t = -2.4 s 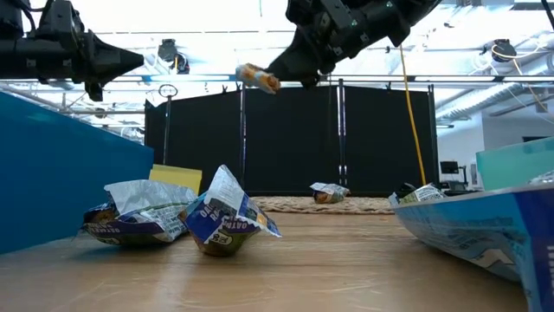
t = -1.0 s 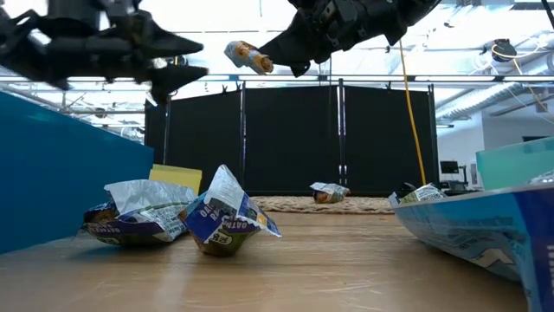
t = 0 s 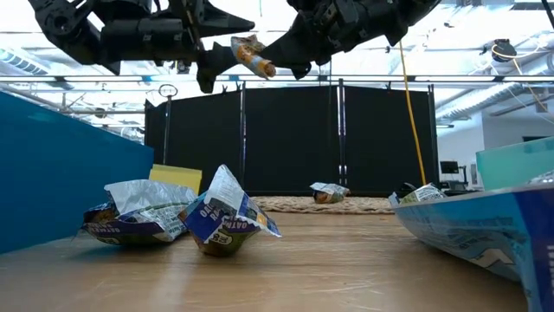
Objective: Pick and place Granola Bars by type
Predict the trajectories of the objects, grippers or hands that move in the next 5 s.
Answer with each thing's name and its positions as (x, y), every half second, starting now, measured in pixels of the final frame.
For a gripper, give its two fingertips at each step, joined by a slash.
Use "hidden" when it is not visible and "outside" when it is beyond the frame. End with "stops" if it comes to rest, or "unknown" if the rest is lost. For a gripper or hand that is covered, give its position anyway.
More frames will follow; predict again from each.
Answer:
orange and white granola bar: (252, 56) (250, 56) (245, 52) (244, 53) (243, 54) (231, 57) (216, 61) (174, 73) (157, 79) (148, 94) (144, 104)
robot's left gripper: (257, 49)/(253, 24) (254, 59)/(250, 35) (235, 46)/(232, 24) (236, 52)/(235, 31) (235, 47)/(234, 44) (235, 45)/(235, 45) (220, 40)/(220, 40) (184, 50)/(184, 50) (167, 56)/(167, 56) (156, 70)/(156, 70) (154, 85)/(154, 85)
robot's right gripper: (254, 57)/(254, 57) (254, 57)/(254, 57) (250, 54)/(250, 54) (248, 49)/(248, 49) (248, 50)/(248, 50) (248, 51)/(249, 52) (267, 64)/(271, 69) (305, 59)/(306, 66) (352, 44)/(349, 54) (391, 45)/(385, 56) (402, 57)/(396, 68)

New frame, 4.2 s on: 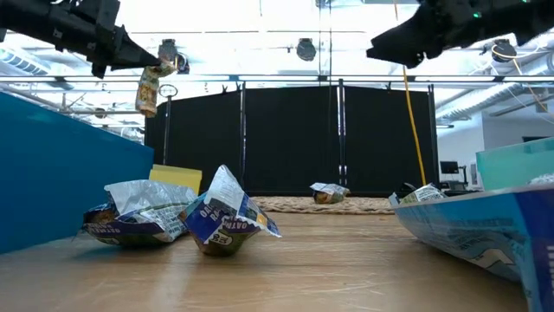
orange and white granola bar: (151, 88) (146, 98) (142, 108) (138, 115) (134, 134) (133, 140) (133, 143) hidden hidden hidden hidden
robot's left gripper: (161, 63)/(161, 63) (154, 79)/(154, 79) (153, 88)/(153, 88) (147, 93)/(147, 93) (143, 122)/(143, 122) (143, 123)/(143, 123) (142, 123)/(142, 123) (136, 132)/(142, 127) (157, 92)/(158, 80) (183, 84)/(183, 71) (255, 68)/(256, 57)
robot's right gripper: (371, 39)/(367, 50) (399, 51)/(393, 62) (403, 64)/(396, 74) (409, 63)/(402, 72) (414, 63)/(406, 72) (421, 75)/(413, 84) stops

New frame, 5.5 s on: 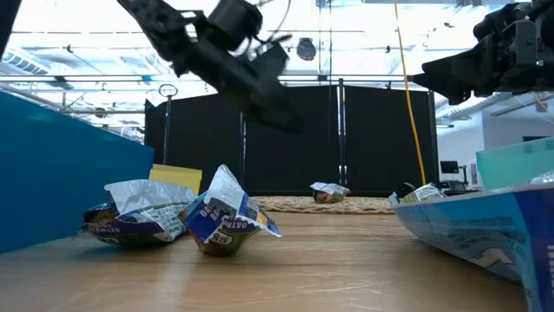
orange, green and white granola bar: (329, 192) (329, 192) (329, 192) (329, 192) (329, 192) (329, 193) (325, 193) (322, 192) stops
robot's left gripper: (301, 128)/(306, 125) (331, 170)/(340, 168) (311, 182)/(324, 177) (307, 190)/(320, 183) (308, 187)/(321, 182) (313, 185)/(317, 184) (317, 172)/(317, 172) (313, 125)/(314, 125) (303, 187)/(320, 181) (297, 183)/(316, 180) (286, 182)/(301, 185)

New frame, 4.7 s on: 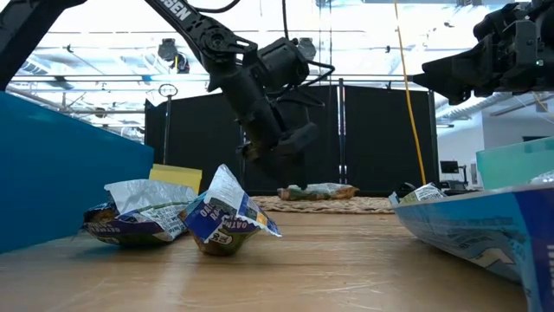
orange, green and white granola bar: (318, 192) (318, 192) (323, 190) (324, 140) (237, 100) (154, 117) hidden hidden hidden hidden hidden
robot's left gripper: (288, 184)/(304, 185) (284, 182)/(298, 187) (289, 198)/(296, 199) (295, 146)/(296, 146) (213, 97)/(214, 98) (131, 114)/(133, 115) (98, 151)/(103, 152) (128, 151)/(134, 152) (125, 159)/(135, 159) (123, 142)/(145, 143) (177, 80)/(168, 63)

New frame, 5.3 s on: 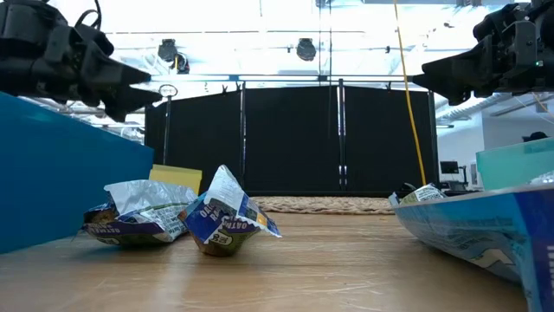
blue and green oatmeal bar: (493, 234) (493, 234) (493, 234) (493, 234) (493, 234) (493, 234) (432, 231) (361, 198) (308, 199) (292, 213) (292, 212)
blue, green and silver oatmeal bar: (227, 215) (227, 215) (227, 215) (227, 215) (227, 215) (227, 215) (227, 215) (227, 215) (212, 213) (202, 211) (202, 211)
robot's left gripper: (163, 97)/(151, 78) (156, 74)/(130, 52) (159, 77)/(138, 56) stops
robot's right gripper: (425, 73)/(416, 83) (425, 64)/(416, 72) (428, 40)/(418, 60) (404, 38)/(391, 63) (419, 86)/(387, 108) (454, 155)/(411, 183) (422, 214)/(392, 223) (369, 211)/(359, 213) (335, 202)/(335, 202) (311, 147)/(311, 147) (292, 31)/(292, 31)

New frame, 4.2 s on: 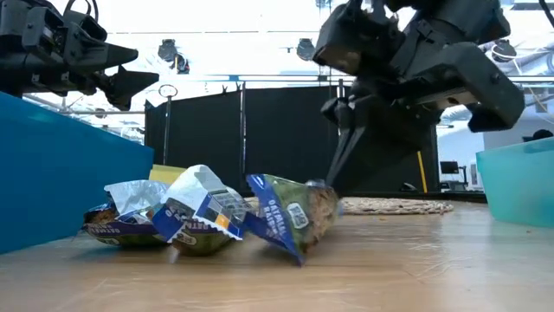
blue and green oatmeal bar: (293, 214) (292, 213) (292, 212) (292, 211) (295, 203) (305, 193) hidden hidden (190, 1) (136, 13) (76, 45)
robot's right gripper: (324, 192)/(324, 191) (300, 98)/(300, 98) (295, 43)/(294, 44) (318, 196)/(295, 180) (309, 214)/(296, 203) (303, 202)/(302, 202) (275, 55)/(275, 55) outside outside outside (78, 45)/(78, 45)

